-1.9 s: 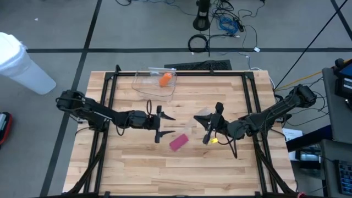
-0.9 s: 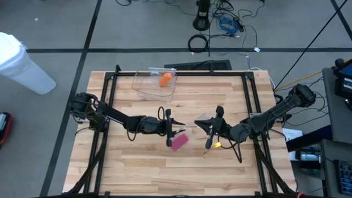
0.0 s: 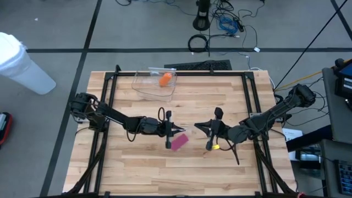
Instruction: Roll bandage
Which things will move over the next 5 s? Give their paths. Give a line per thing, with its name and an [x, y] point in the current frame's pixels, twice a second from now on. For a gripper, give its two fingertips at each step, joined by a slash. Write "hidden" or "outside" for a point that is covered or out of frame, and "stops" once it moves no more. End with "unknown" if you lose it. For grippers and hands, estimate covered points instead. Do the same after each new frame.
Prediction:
clear zip bag: [195, 129] [194, 134] [192, 134] [188, 128] [187, 118] [179, 116] [173, 120] [173, 124] [173, 127] [179, 135] [184, 144]
robot's left gripper: [185, 130]/[185, 130] [180, 129]/[180, 129] [178, 129]/[178, 130] [178, 123]/[178, 124] [179, 122]/[179, 122] [180, 122]/[180, 122] [180, 125]/[180, 125] [181, 126]/[181, 126] [181, 131]/[181, 135] [177, 124]/[177, 132] [176, 134]/[175, 141]
robot's right gripper: [195, 125]/[195, 124] [196, 147]/[196, 144] [181, 142]/[182, 132] [185, 145]/[187, 139] [185, 142]/[187, 137] [180, 137]/[184, 130] [181, 129]/[182, 127] [183, 133]/[183, 133] [185, 131]/[185, 131] [197, 132]/[197, 132] [195, 141]/[195, 141]

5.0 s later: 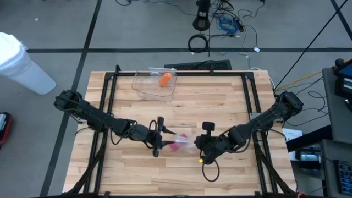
clear zip bag: [184, 144] [182, 143] [181, 141] [181, 142] [181, 142] [180, 142] [180, 142] [179, 140] [179, 133] [177, 125] [177, 124]
robot's left gripper: [176, 134]/[175, 141] [176, 132]/[176, 138] [175, 134]/[175, 135] [175, 134]/[175, 134] [175, 134]/[175, 134] [175, 137]/[175, 137] [176, 137]/[176, 137] [176, 134]/[176, 134] [172, 126]/[172, 131] [173, 121]/[173, 127] [178, 125]/[178, 130]
robot's right gripper: [195, 141]/[195, 141] [192, 140]/[192, 140] [191, 136]/[191, 134] [190, 138]/[191, 133] [189, 137]/[189, 133] [189, 133]/[190, 131] [188, 136]/[188, 134] [187, 132]/[187, 132] [190, 121]/[190, 121] [187, 121]/[187, 121] [183, 125]/[183, 125]

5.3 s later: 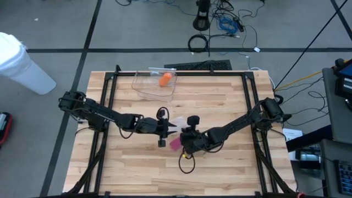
clear zip bag: [176, 124] [177, 123] [178, 122] [179, 121] [183, 117] [184, 120] [183, 125] [181, 129] stops
robot's left gripper: [177, 126]/[177, 131] [174, 127]/[174, 131] [174, 127]/[174, 128] [174, 124]/[174, 124] [175, 116]/[176, 116] [178, 118]/[178, 118] [181, 122]/[181, 122] [182, 127]/[182, 127] [181, 122]/[181, 122] [175, 117]/[175, 117] [174, 128]/[174, 128]
robot's right gripper: [182, 128]/[182, 128] [178, 129]/[178, 129] [179, 131]/[179, 131] [181, 123]/[181, 121] [178, 137]/[178, 133] [181, 134]/[181, 131] [184, 131]/[183, 128] [186, 127]/[186, 125] [188, 131]/[188, 131] [185, 125]/[185, 125] [187, 141]/[186, 135]

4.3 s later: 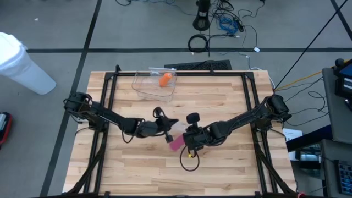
clear zip bag: [179, 129] [179, 129] [178, 129] [178, 127] [177, 124] [176, 122] [176, 121] [175, 122] [173, 119] stops
pink sponge: [179, 142] [179, 142] [179, 142] [178, 143] [178, 143] [178, 143] [176, 143] [175, 142] [177, 144] [178, 149] [178, 154]
robot's left gripper: [178, 119]/[178, 119] [174, 128]/[174, 128] [173, 123]/[173, 123] [175, 124]/[175, 124] [176, 126]/[176, 126] [180, 129]/[180, 129] [180, 128]/[180, 128] [180, 125]/[180, 125] [176, 121]/[176, 121] [174, 122]/[174, 122] [173, 124]/[173, 124]
robot's right gripper: [187, 130]/[187, 130] [187, 136]/[186, 133] [188, 148]/[186, 140] [183, 132]/[183, 125] [183, 134]/[184, 129] [183, 132]/[183, 128] [180, 131]/[180, 130] [180, 133]/[180, 133] [181, 136]/[181, 134] [181, 146]/[180, 136] [181, 153]/[179, 143]

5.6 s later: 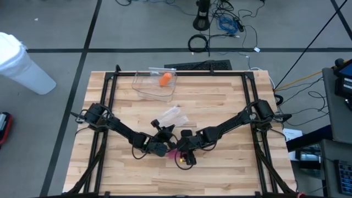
clear zip bag: [172, 119] [172, 119] [171, 119] [171, 120] [172, 120] [172, 120] [172, 119] [172, 121] [172, 123] [171, 126] [172, 133]
pink sponge: [177, 154] [183, 136] [185, 130] [185, 129] [185, 129] [185, 129] [185, 132] [185, 132] [184, 132] [183, 133] [181, 135]
robot's left gripper: [174, 125]/[174, 125] [173, 124]/[173, 125] [175, 127]/[175, 127] [177, 127]/[177, 127] [177, 126]/[177, 126] [177, 126]/[177, 127] [177, 127]/[177, 128] [178, 132]/[178, 133] [178, 137]/[178, 137] [178, 139]/[178, 139] [179, 141]/[179, 141]
robot's right gripper: [180, 156]/[179, 148] [186, 143]/[186, 142] [188, 132]/[189, 131] [187, 132]/[188, 130] [187, 131]/[188, 130] [187, 131]/[188, 130] [188, 134]/[189, 132] [187, 135]/[188, 133] [186, 135]/[187, 134] [183, 136]/[184, 135] [183, 138]/[184, 136]

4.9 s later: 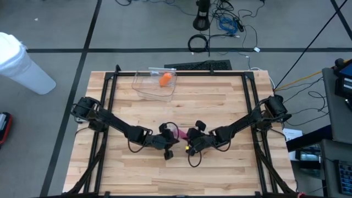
clear zip bag: [172, 133] [173, 138] [173, 144] [171, 144] [169, 145] [165, 143] [164, 140] [164, 137] stops
pink sponge: [181, 135] [182, 139] [183, 144] [180, 147] [177, 150] [172, 150] [171, 147] [171, 144] [169, 146] [170, 145] [171, 140]
robot's left gripper: [179, 141]/[179, 141] [182, 141]/[182, 141] [181, 149]/[181, 150] [178, 149]/[178, 150] [172, 153]/[172, 154] [168, 148]/[168, 149] [162, 149]/[162, 149] [164, 149]/[163, 150] [170, 144]/[170, 144] stops
robot's right gripper: [183, 137]/[184, 135] [182, 142]/[182, 140] [187, 146]/[188, 144] [183, 149]/[184, 147] [181, 153]/[181, 151] [172, 152]/[172, 151] [168, 148]/[168, 147] [172, 146]/[173, 144] [168, 150]/[169, 148] [169, 147]/[170, 146] [166, 144]/[167, 142]

